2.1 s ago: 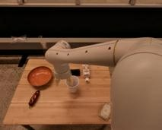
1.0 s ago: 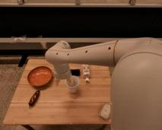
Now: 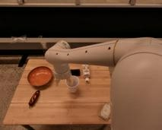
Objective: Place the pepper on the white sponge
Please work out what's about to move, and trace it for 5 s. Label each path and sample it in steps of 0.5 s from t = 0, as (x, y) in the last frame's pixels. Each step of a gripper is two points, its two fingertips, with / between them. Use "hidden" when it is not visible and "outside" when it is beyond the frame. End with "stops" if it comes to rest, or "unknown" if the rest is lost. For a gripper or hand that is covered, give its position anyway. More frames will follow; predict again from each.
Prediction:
robot's right gripper: (57, 85)/(73, 84) (46, 89)/(63, 86) (21, 98)/(40, 92) (16, 100)/(34, 93) (15, 103)/(31, 96) (20, 102)/(35, 97) (24, 98)/(39, 95) (24, 98)/(40, 96) (25, 100)/(40, 97) (30, 100)/(39, 98) (33, 96)/(34, 96)

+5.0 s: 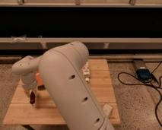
dark red pepper: (32, 98) (34, 93) (32, 93) (32, 93) (32, 93) hidden hidden hidden (32, 93) stops
robot's right gripper: (33, 96)/(34, 96) (40, 88)/(41, 88) (59, 85)/(64, 85) (44, 91)/(61, 86) (16, 101)/(38, 88) (9, 102)/(29, 88) (14, 102)/(32, 90) (16, 102)/(34, 91) (18, 100)/(35, 90) (18, 99)/(35, 90) (17, 99)/(34, 89)

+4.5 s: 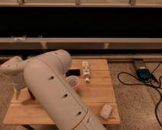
dark red pepper: (32, 93) (32, 93) (31, 94) (29, 97) stops
robot's right gripper: (18, 99)/(35, 90) (17, 99)/(34, 89) (18, 98)/(34, 89) (24, 96)/(30, 93) (28, 94)/(29, 93) (29, 95)/(33, 92) (21, 104)/(32, 91) (17, 107)/(30, 91) (16, 110)/(28, 93) (17, 109)/(29, 93) (19, 108)/(31, 93)

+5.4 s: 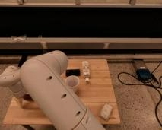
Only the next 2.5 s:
dark red pepper: (29, 97) (28, 98) (33, 97) (47, 93) (67, 93) (83, 95)
translucent plastic cup: (73, 84) (73, 84) hidden (73, 84) (73, 84) (79, 81)
robot's right gripper: (21, 106)/(31, 95) (25, 101)/(28, 98) (30, 98)/(31, 97) (44, 93)/(45, 93) (64, 92)/(65, 91) (80, 93)/(80, 93)

